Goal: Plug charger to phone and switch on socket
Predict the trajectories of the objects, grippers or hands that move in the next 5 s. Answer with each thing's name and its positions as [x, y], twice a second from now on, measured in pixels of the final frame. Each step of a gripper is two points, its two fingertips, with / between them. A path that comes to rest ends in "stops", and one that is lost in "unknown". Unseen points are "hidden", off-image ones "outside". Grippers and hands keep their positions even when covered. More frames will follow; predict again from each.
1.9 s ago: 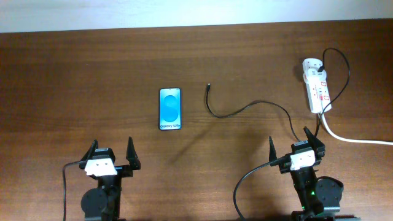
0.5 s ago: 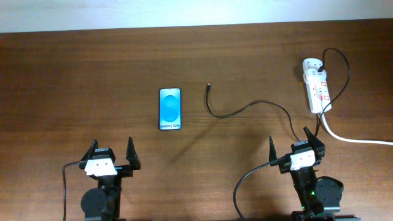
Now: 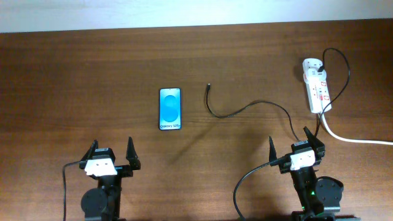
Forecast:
robot's left gripper: [97, 142]/[130, 139] [97, 142]/[130, 139] [94, 143]/[127, 138] [100, 135]/[134, 136] [105, 97]/[139, 101] [137, 77]/[166, 83] [144, 79]/[172, 85] [146, 86]/[175, 87] [152, 94]/[179, 96] [154, 102]/[180, 103] [154, 107]/[180, 105]

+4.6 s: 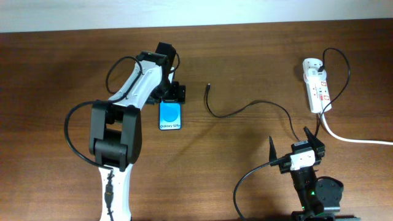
blue Galaxy phone: [170, 109] [170, 109] [171, 109] [171, 109] [171, 109] [171, 109] [172, 109] [173, 109] [173, 108] [173, 101] [178, 96]
robot's left gripper: [154, 104]/[181, 104] [154, 107]/[181, 106] [156, 107]/[182, 106] [156, 106]/[183, 105] [157, 108]/[184, 107] [159, 109]/[185, 110] [160, 109]/[186, 109] [163, 108]/[183, 108] [163, 108]/[183, 107] [163, 100]/[184, 99] [168, 95]/[188, 89]

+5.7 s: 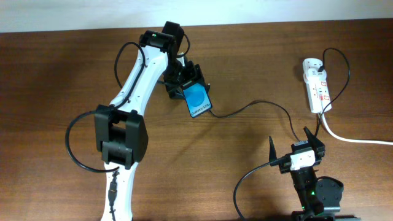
blue Galaxy phone: [195, 96] [189, 87] [188, 83] [187, 80] [188, 82] [192, 89] [189, 87] [177, 92] [178, 93] [194, 95] [204, 99]
robot's left gripper: [186, 98]/[205, 87] [185, 95]/[199, 77] [184, 91]/[192, 68] [186, 90]/[193, 67] [186, 90]/[193, 68] [189, 102]/[200, 82] [188, 96]/[197, 73] [168, 102]/[178, 83] [170, 102]/[179, 83] [189, 102]/[198, 83] [199, 108]/[209, 89]
robot's right gripper: [271, 137]/[304, 128] [271, 137]/[304, 128] [271, 137]/[304, 128] [271, 137]/[304, 128] [271, 137]/[304, 128] [267, 137]/[299, 126] [260, 130]/[287, 119] [239, 104]/[253, 94] [217, 96]/[227, 102] [210, 96]/[220, 104] [208, 98]/[215, 102]

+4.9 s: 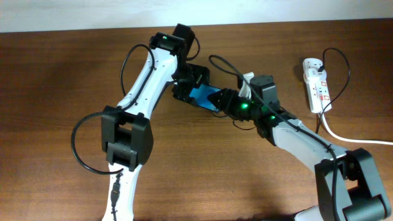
blue Galaxy phone: [203, 96] [205, 101] [204, 101] [206, 103] [219, 86] [233, 68] [233, 50] [225, 45] [219, 51] [218, 52] [209, 49]
robot's left gripper: [198, 105]/[208, 86] [199, 109]/[209, 90] [199, 109]/[209, 91] [199, 109]/[209, 90] [204, 98]/[204, 98] [208, 70]/[213, 65] [212, 53]/[216, 43] [211, 53]/[215, 41] [211, 51]/[215, 40] [212, 47]/[213, 44] [212, 46]/[213, 44]
robot's right gripper: [208, 97]/[217, 103] [210, 97]/[216, 100] [208, 99]/[214, 101] [210, 100]/[211, 101] [217, 98]/[217, 98] [241, 70]/[241, 70] [234, 52]/[234, 52] [232, 48]/[232, 48] [222, 53]/[222, 53] stops

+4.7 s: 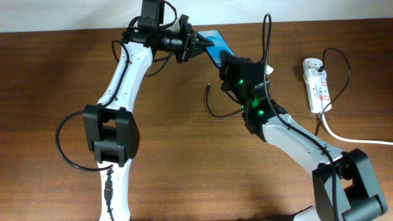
blue Galaxy phone: [218, 52] [201, 47] [184, 42] [167, 37] [148, 35] [146, 35] [150, 36] [154, 37] [154, 37] [160, 39] [175, 41]
black charger cable: [283, 109] [283, 109] [283, 109] [283, 109] [283, 109] [283, 109] [283, 109] [283, 109] [282, 112] [283, 117] [286, 119]
robot's left gripper: [212, 46]/[213, 44] [212, 46]/[213, 45] [192, 35]/[193, 34] [162, 34]/[162, 33] [139, 32]/[139, 31] [139, 32]/[139, 31] [148, 33]/[148, 32] [148, 33]/[148, 32] [148, 34]/[149, 33] [155, 35]/[155, 34] [171, 37]/[171, 36]
robot's right gripper: [222, 53]/[222, 54] [223, 50]/[221, 58] [217, 45]/[222, 66] [211, 83]/[229, 91] [208, 78]/[217, 80] [207, 89]/[213, 91] [207, 90]/[212, 91] [204, 90]/[209, 91] [211, 94]/[211, 94] [219, 88]/[219, 88] [241, 94]/[241, 94]

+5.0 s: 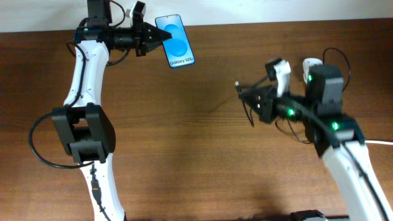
blue Galaxy phone: [175, 41] [185, 44] [191, 45] [197, 46] [200, 47] [204, 48] [205, 49] stops
black charger cable: [286, 119] [285, 119] [281, 118] [278, 117] stops
robot's left gripper: [171, 37]/[171, 36] [180, 39]/[180, 38] [186, 40]/[186, 39] [195, 42]/[195, 41] [202, 44]/[202, 43] stops
robot's right gripper: [241, 94]/[241, 94] [237, 97]/[237, 97] [225, 93]/[225, 93] [211, 92]/[211, 92] [210, 89]/[210, 89] stops

